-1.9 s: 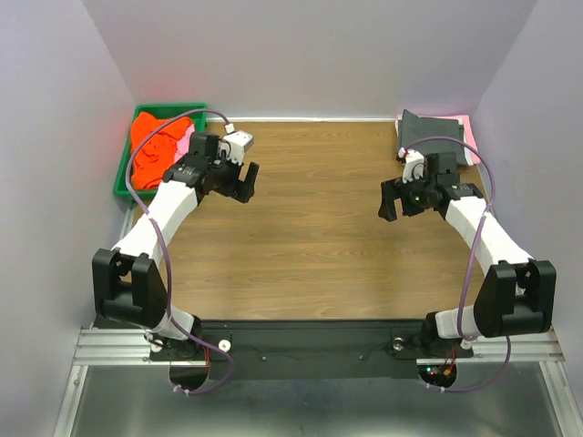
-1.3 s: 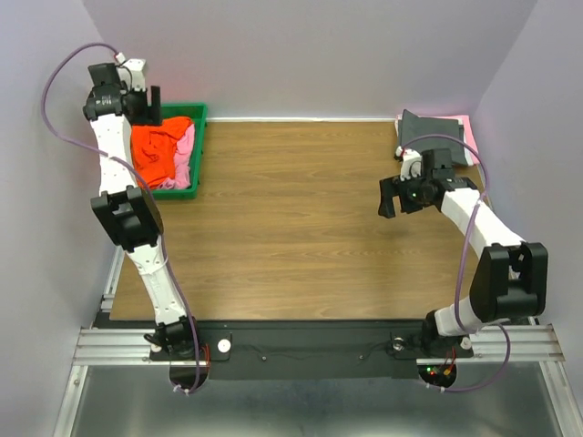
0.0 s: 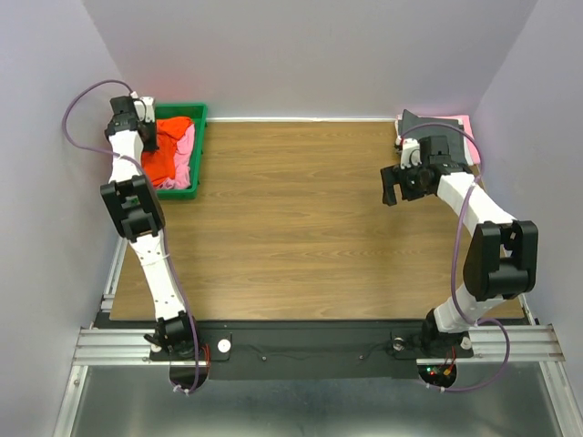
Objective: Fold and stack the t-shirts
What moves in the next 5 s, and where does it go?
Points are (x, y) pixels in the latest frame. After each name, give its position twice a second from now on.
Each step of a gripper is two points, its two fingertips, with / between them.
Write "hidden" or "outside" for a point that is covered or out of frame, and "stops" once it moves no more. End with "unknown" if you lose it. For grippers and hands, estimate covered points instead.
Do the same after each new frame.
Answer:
orange t-shirt: (157, 148) (153, 127) (217, 96) (290, 174) (276, 207) (276, 217) (276, 217) (283, 216) (303, 216) (318, 217) (320, 217)
robot's left gripper: (154, 150)/(154, 150) (143, 66)/(143, 66) outside outside (227, 133)/(234, 135) (243, 192)/(254, 214) (262, 234)/(266, 258) (262, 246)/(262, 246) (245, 239)/(245, 240) (240, 174)/(251, 181) (243, 167)/(254, 170)
robot's right gripper: (384, 201)/(409, 194) (384, 192)/(410, 186) (385, 183)/(411, 177) (387, 182)/(413, 177) (384, 194)/(408, 187) (364, 214)/(380, 211) (330, 216)/(339, 217) (339, 213)/(339, 213) (372, 196)/(372, 196) (390, 217)/(390, 217) (394, 220)/(394, 220)

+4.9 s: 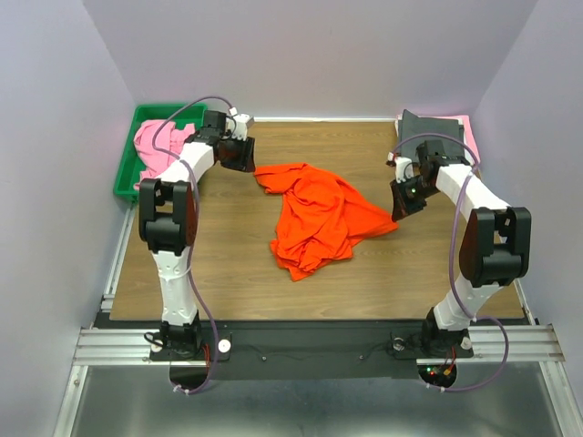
orange t-shirt: (320, 217) (322, 217) (322, 217) (324, 217) (332, 169) (327, 136) (330, 118) (334, 125) (335, 177) (333, 241) (330, 262)
robot's left gripper: (244, 166)/(255, 169) (248, 171)/(257, 172) (257, 172)/(261, 173) (254, 169)/(254, 169) (229, 97)/(229, 97) (205, 72)/(205, 72) (187, 44)/(187, 44) (149, 63)/(149, 63) (103, 85)/(103, 85) (212, 192)/(212, 192) (231, 172)/(231, 172)
robot's right gripper: (393, 220)/(393, 220) (395, 215)/(395, 215) (395, 216)/(395, 216) (398, 212)/(398, 212) (426, 151)/(426, 151) (441, 106)/(441, 106) (470, 59)/(470, 59) (537, 49)/(537, 49) outside (434, 175)/(434, 175) (415, 176)/(415, 176)

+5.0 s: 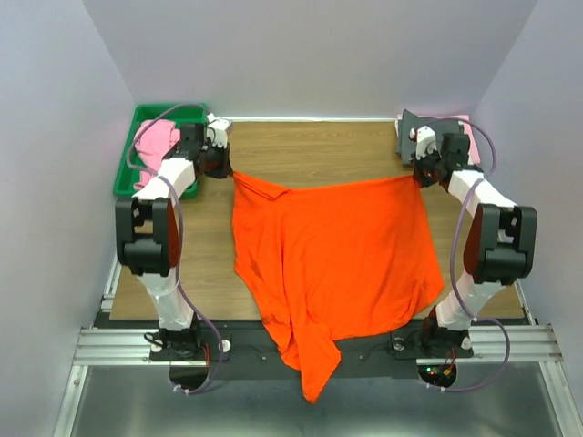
orange t-shirt: (330, 262) (331, 226) (331, 226) (331, 226) (331, 226) (331, 226) (331, 226) (331, 226) (331, 226) (330, 227) (327, 233)
robot's left gripper: (231, 172)/(231, 172) (226, 142)/(239, 145) (243, 196)/(253, 205) (253, 249)/(257, 255) (248, 250)/(250, 254) (248, 250)/(250, 254) (248, 250)/(250, 254) (248, 250)/(251, 254) (248, 250)/(251, 254) (242, 246)/(244, 250) (231, 247)/(233, 250)
robot's right gripper: (415, 176)/(415, 176) (410, 152)/(424, 147) (414, 182)/(426, 176) (414, 247)/(419, 245) (417, 225)/(426, 221) (407, 233)/(416, 232) (414, 237)/(414, 237) (409, 230)/(416, 230) (414, 234)/(414, 234) (433, 238)/(433, 238) (448, 287)/(448, 287)

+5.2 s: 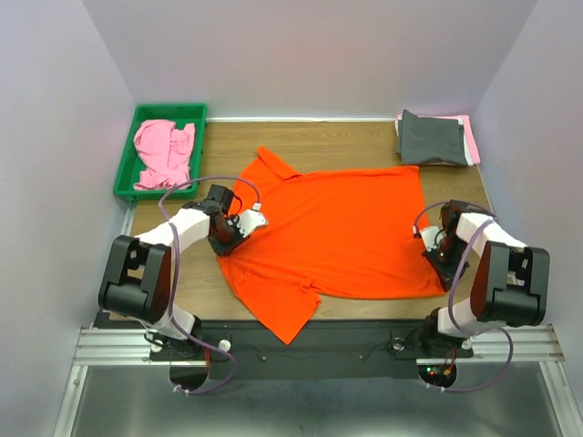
orange t-shirt: (326, 238) (320, 243) (319, 244) (315, 256) (315, 256) (315, 256) (315, 256) (315, 256) (313, 249) (312, 240) (312, 243)
robot's left gripper: (226, 252)/(228, 255) (223, 236)/(228, 245) (233, 229)/(237, 233) (227, 244)/(233, 252) (234, 152)/(246, 157) (229, 158)/(242, 161) (234, 173)/(245, 175) (241, 175)/(247, 176) (244, 163)/(244, 163) (243, 143)/(243, 143) (238, 163)/(238, 163)
robot's right gripper: (450, 290)/(450, 290) (433, 244)/(445, 238) (411, 242)/(417, 240) (413, 259)/(423, 255) (404, 186)/(416, 184) (401, 187)/(409, 186) (400, 190)/(400, 190) (400, 190)/(400, 190) (401, 188)/(401, 188) (410, 165)/(410, 165) (413, 171)/(413, 171)

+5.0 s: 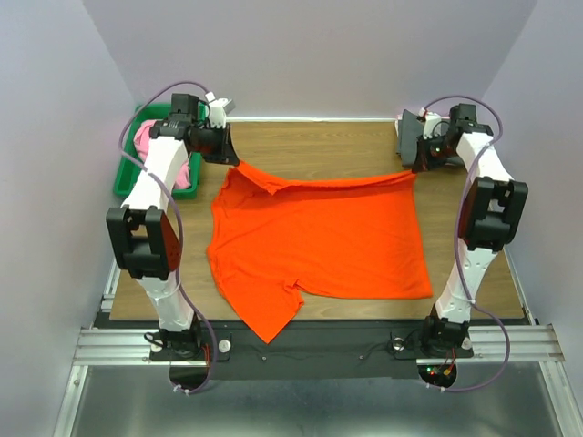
orange t-shirt: (312, 243) (311, 249) (311, 254) stops
robot's left gripper: (238, 163)/(238, 163) (234, 209)/(234, 209) (232, 237)/(232, 237) (231, 231)/(231, 231) (226, 234)/(237, 233) (270, 220)/(275, 226) (272, 234)/(278, 242) (273, 238)/(276, 242) (276, 240)/(278, 243) stops
robot's right gripper: (413, 171)/(413, 171) (416, 193)/(416, 193) (415, 215)/(415, 215) (418, 214)/(418, 214) (413, 212)/(421, 208) (407, 204)/(411, 203) (396, 201)/(400, 200) stops

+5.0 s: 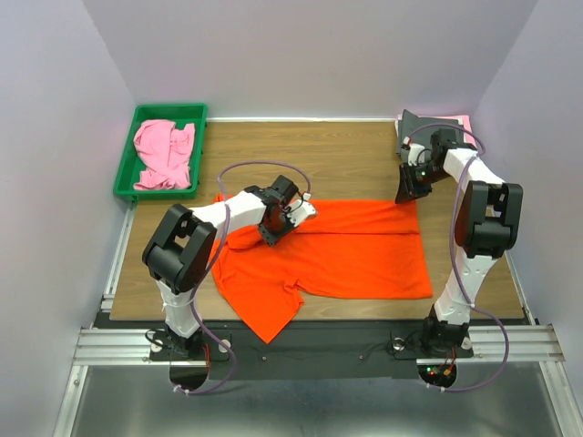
robot's left gripper: (273, 244)/(274, 245) (277, 244)/(277, 244) (286, 250)/(286, 250) (274, 215)/(282, 222) (208, 178)/(221, 181) (211, 195)/(222, 197) (215, 199)/(218, 200) (216, 199)/(216, 199) (212, 198)/(219, 200) (219, 198)/(219, 198) (211, 197)/(211, 197)
robot's right gripper: (396, 203)/(400, 203) (396, 208)/(399, 208) (397, 208)/(400, 208) (398, 204)/(402, 204) (400, 189)/(408, 188) (400, 202)/(408, 200) (403, 202)/(409, 200) (404, 202)/(416, 201) (400, 203)/(411, 202) (405, 206)/(407, 206) (413, 203)/(413, 203)

